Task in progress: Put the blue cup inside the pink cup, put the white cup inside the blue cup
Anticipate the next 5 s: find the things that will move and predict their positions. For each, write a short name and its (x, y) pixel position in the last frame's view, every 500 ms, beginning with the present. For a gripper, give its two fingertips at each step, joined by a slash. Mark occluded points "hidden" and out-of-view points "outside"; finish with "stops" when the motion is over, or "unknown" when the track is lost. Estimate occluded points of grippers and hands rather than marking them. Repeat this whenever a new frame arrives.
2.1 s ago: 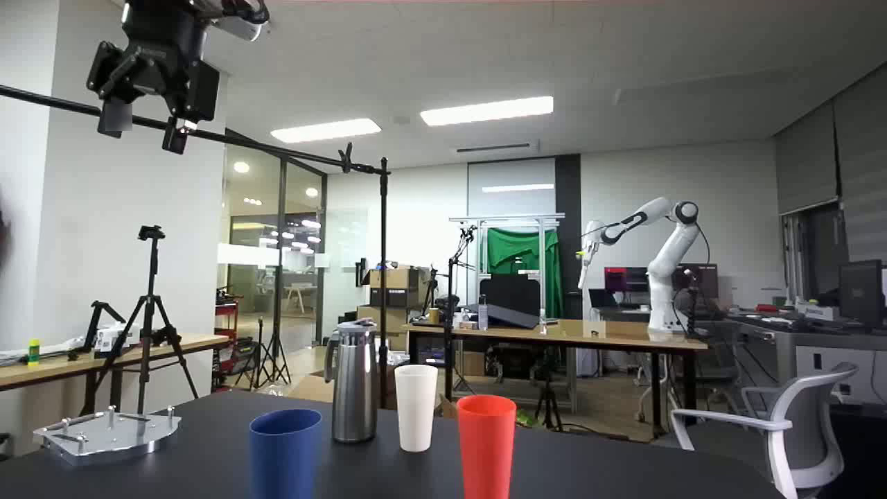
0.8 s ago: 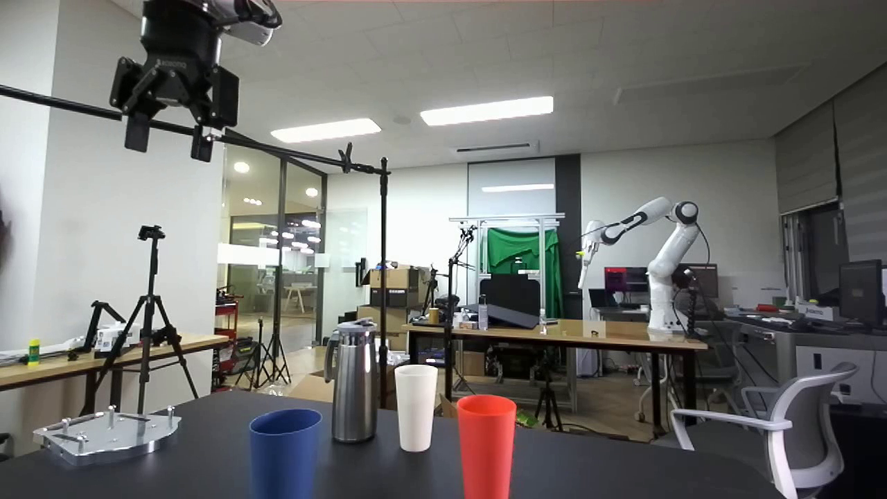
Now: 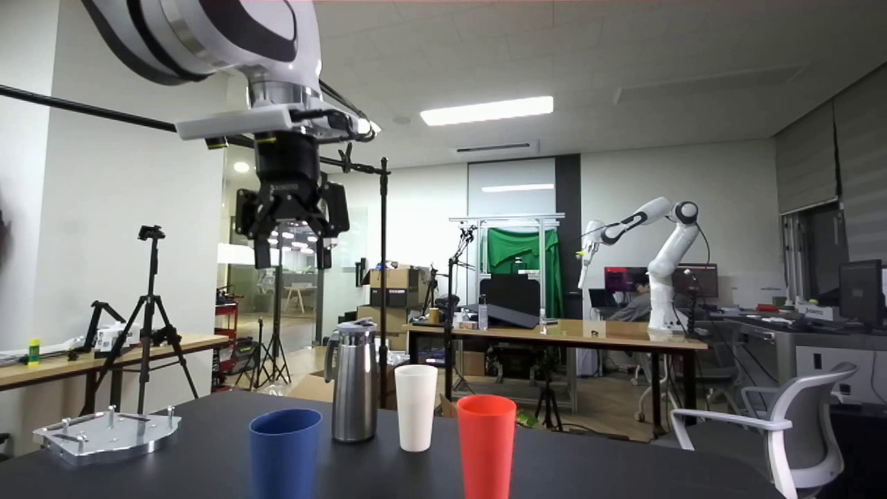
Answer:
blue cup: (284, 462) (284, 462) (284, 462) (284, 462) (284, 462) (284, 462) (284, 462) (322, 416) (360, 370) (417, 326) (468, 320)
gripper: (323, 266)/(266, 266) (324, 280)/(267, 279) (340, 324)/(281, 323) (344, 376)/(282, 374) (351, 410)/(290, 407) (350, 438)/(297, 434) (328, 453)/(305, 450) (291, 433)/(290, 433) (356, 354)/(355, 354) (439, 299)/(438, 299) (493, 288)/(491, 288)

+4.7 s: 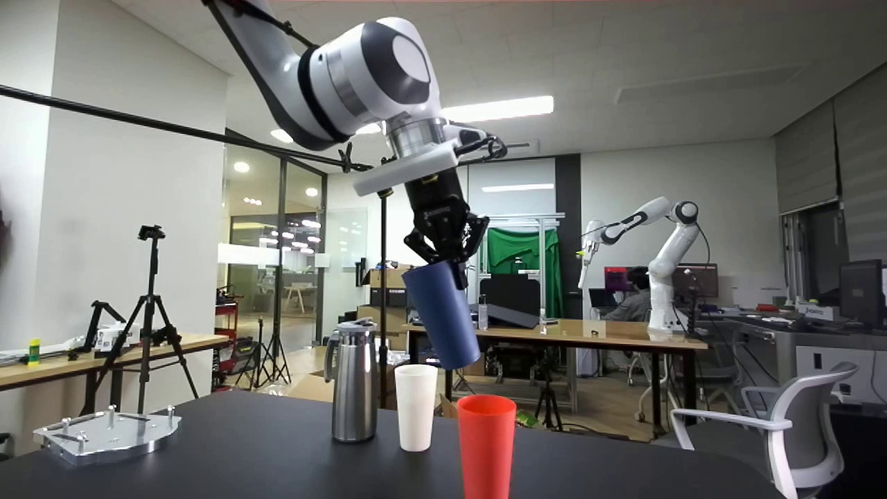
blue cup: (442, 315) (478, 324) (477, 356) (472, 381) (475, 406) (488, 424) (496, 444) stops
gripper: (462, 289)/(461, 289) (499, 299)/(497, 299) (499, 334)/(498, 335) (494, 358)/(492, 358) (498, 387)/(496, 387) (513, 411)/(507, 410) (530, 369)/(496, 365) (507, 324)/(457, 322) (511, 326)/(460, 325) (504, 326)/(455, 324) (461, 335)/(420, 332)

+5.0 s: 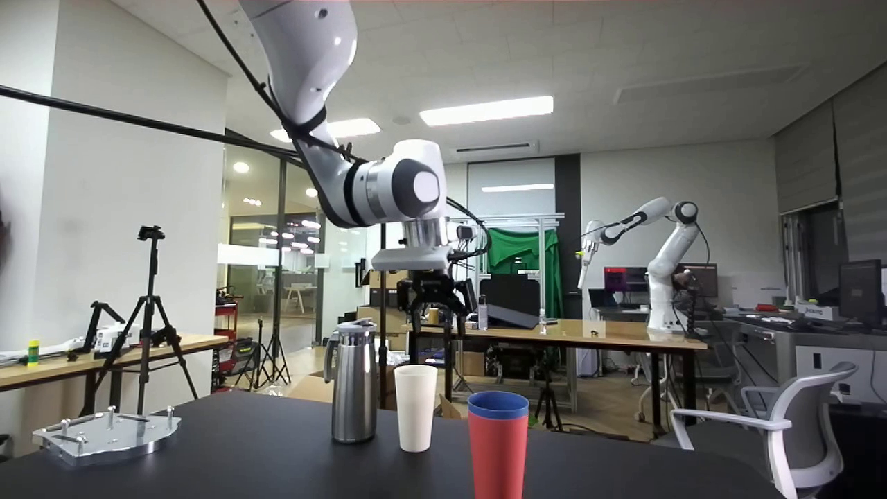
white cup: (416, 408) (416, 408) (416, 407) (419, 402) (449, 363) (490, 328) (516, 312) (507, 308) (499, 315) (498, 325) (497, 337)
gripper: (461, 335)/(420, 332) (440, 361)/(417, 359) (447, 382)/(419, 379) (440, 381)/(432, 380) (464, 339)/(463, 339) (512, 300)/(511, 300) (543, 285)/(542, 285) (533, 280)/(531, 280) (526, 286)/(524, 286) (527, 297)/(525, 297) (525, 307)/(524, 307)

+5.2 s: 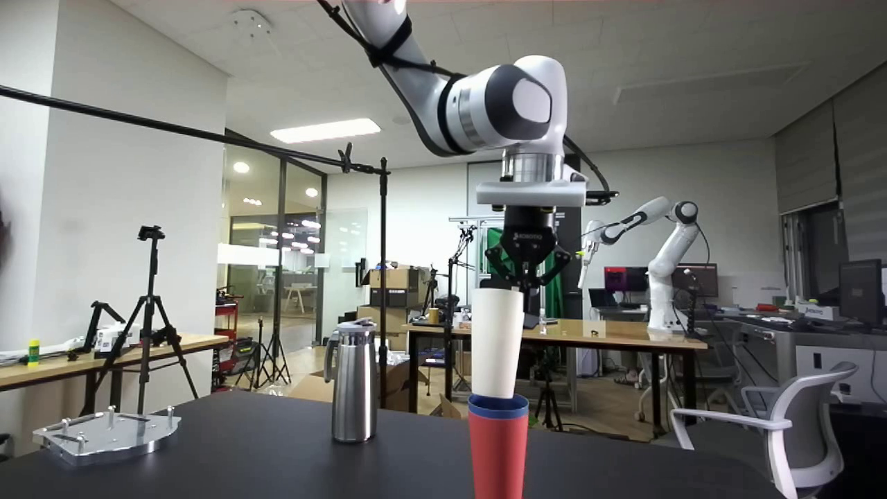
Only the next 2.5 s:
white cup: (496, 342) (499, 357) (503, 367) (505, 390) (503, 408) (500, 425)
gripper: (526, 312)/(524, 312) (528, 327)/(527, 326) (532, 335)/(531, 334) (534, 355)/(532, 355) (528, 373)/(527, 373) (524, 393)/(523, 393)

